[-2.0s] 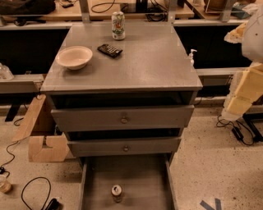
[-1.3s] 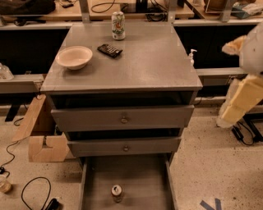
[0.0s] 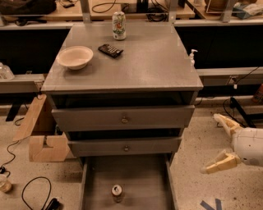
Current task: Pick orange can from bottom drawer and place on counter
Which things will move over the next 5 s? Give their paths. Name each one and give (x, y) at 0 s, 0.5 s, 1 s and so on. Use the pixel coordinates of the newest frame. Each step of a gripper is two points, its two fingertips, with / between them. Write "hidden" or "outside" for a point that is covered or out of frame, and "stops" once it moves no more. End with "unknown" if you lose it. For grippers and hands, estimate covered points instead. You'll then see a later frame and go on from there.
robot gripper: (215, 116)/(202, 171) (206, 121)/(194, 175) (188, 135)/(180, 185) (171, 148)/(164, 195) (162, 157)/(156, 201) (156, 158)/(151, 200) (142, 161)/(140, 200) (131, 168)/(132, 206) (122, 174)/(125, 208) (116, 179)/(118, 208) (111, 184)/(111, 201)

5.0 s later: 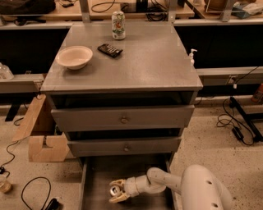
orange can: (116, 194) (122, 188) (137, 184) (157, 158) (172, 127) (184, 99) (195, 80) (182, 72) (169, 64) (160, 60) (160, 60)
robot gripper: (111, 184)/(111, 201) (117, 178)/(116, 192) (131, 174)/(130, 187) (152, 146)/(150, 158) (166, 115)/(164, 125) (178, 86)/(175, 95) (189, 65)/(184, 74) (176, 57)/(171, 65) (163, 50)/(159, 56) (156, 46)/(151, 52) (156, 45)/(150, 52)

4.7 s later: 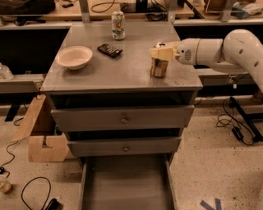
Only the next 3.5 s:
robot gripper: (155, 46)/(151, 52) (156, 45)/(150, 52) (160, 42)/(150, 53) (165, 39)/(151, 53) (171, 35)/(152, 53) (178, 17)/(161, 42) (201, 0)/(184, 35) (218, 0)/(201, 32)

